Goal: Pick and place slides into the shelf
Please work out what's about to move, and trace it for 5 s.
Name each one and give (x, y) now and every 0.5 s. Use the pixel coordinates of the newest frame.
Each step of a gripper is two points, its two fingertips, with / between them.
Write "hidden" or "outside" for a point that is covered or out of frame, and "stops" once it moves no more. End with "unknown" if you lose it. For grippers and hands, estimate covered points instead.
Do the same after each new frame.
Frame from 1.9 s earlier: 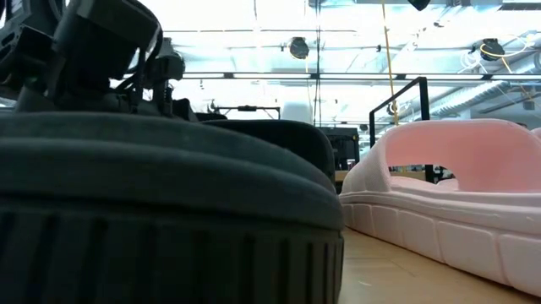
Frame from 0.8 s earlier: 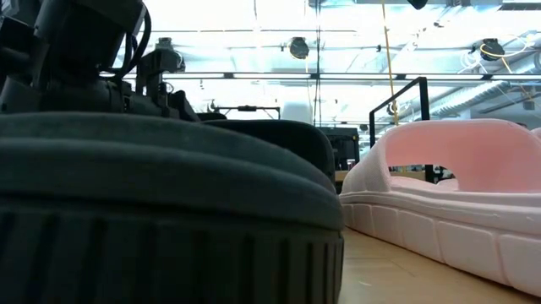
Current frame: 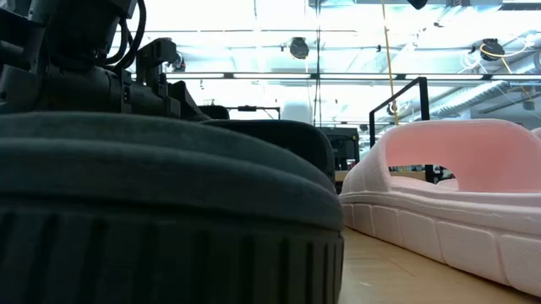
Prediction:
robot's left gripper: (209, 135)/(208, 125) (212, 136)/(212, 126) (210, 135)/(211, 124) (213, 135)/(214, 124) (210, 146)/(212, 110) (199, 140)/(200, 98) (210, 145)/(214, 104) (226, 142)/(229, 100) (222, 137)/(226, 94) (222, 109)/(226, 61) outside

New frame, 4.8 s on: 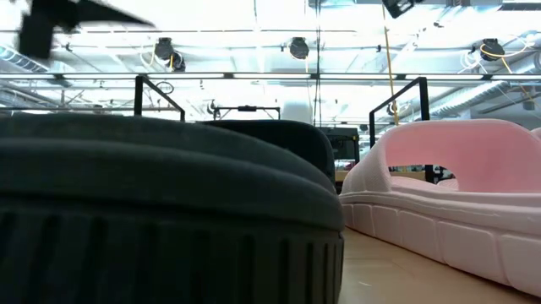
robot's left gripper: (158, 21)/outside outside outside stops
robot's right gripper: outside (334, 30)/(330, 31) (250, 42)/(247, 42) (226, 100)/(225, 98) (226, 122)/(226, 121) (225, 121)/(225, 119) (225, 117)/(225, 115) (221, 115)/(220, 110) (224, 124)/(224, 115) (225, 130)/(226, 121) (227, 141)/(228, 132)

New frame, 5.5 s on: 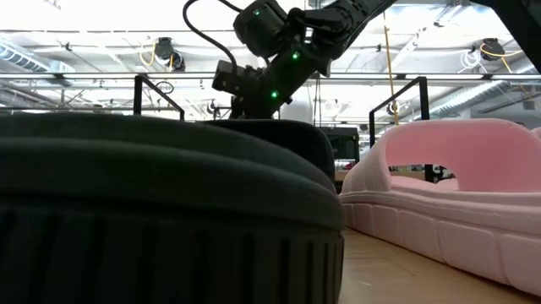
robot's right gripper: (224, 145)/(225, 137) (217, 133)/(217, 132) (213, 124)/(213, 123) (206, 137)/(206, 137) (207, 128)/(207, 128) (209, 129)/(210, 128) (204, 128)/(206, 128) (201, 126)/(205, 124) (199, 124)/(206, 120) (197, 123)/(205, 120) (190, 140)/(198, 136)

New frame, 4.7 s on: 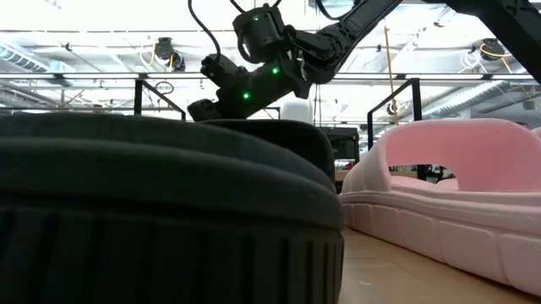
robot's left gripper: outside outside outside outside outside outside outside (184, 58)/outside (158, 121)/(182, 104) (177, 162)/(213, 159) (183, 192)/(224, 194)
robot's right gripper: (197, 126)/(205, 123) (190, 140)/(197, 136) (185, 140)/(196, 134) (183, 131)/(194, 124) (202, 63)/(210, 52) outside outside outside stops

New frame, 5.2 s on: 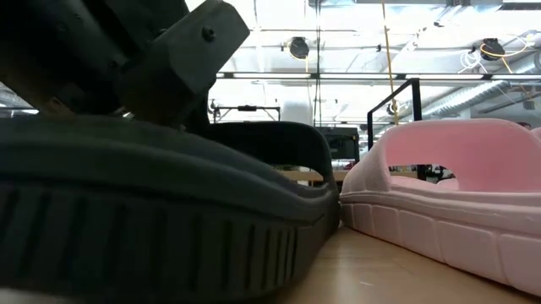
black slide sandal: (166, 206) (164, 201) (142, 191) (217, 35) (260, 54) (273, 97) (257, 110) (244, 123) (245, 132) (245, 138) (244, 142)
robot's left gripper: (187, 195)/(221, 194) (208, 191)/(210, 191) (184, 163)/(185, 163) (230, 20)/(230, 20) (267, 65)/(268, 65) (256, 103)/(256, 103) (248, 106)/(248, 106) (229, 127)/(229, 127) (235, 133)/(235, 133) (233, 138)/(233, 138) (234, 147)/(234, 147)

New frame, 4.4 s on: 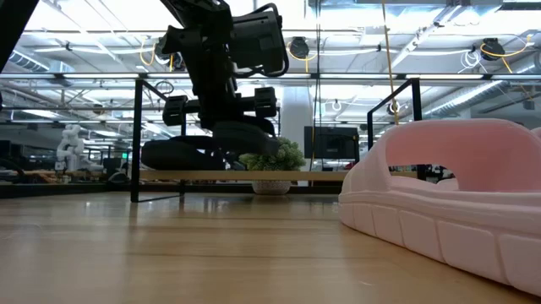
black slide sandal: (245, 138) (244, 142) (243, 145) (242, 149) (243, 149) (245, 149) (249, 150) (246, 152) (246, 154) (251, 155) (257, 155)
robot's left gripper: (233, 138)/(233, 138) (234, 147)/(234, 147) (230, 151)/(230, 151) (228, 152)/(233, 152) (226, 154)/(235, 153) (222, 154)/(238, 153) (226, 154)/(243, 152) (232, 148)/(250, 146) (234, 151)/(252, 149) (236, 150)/(254, 148) (241, 148)/(259, 145)

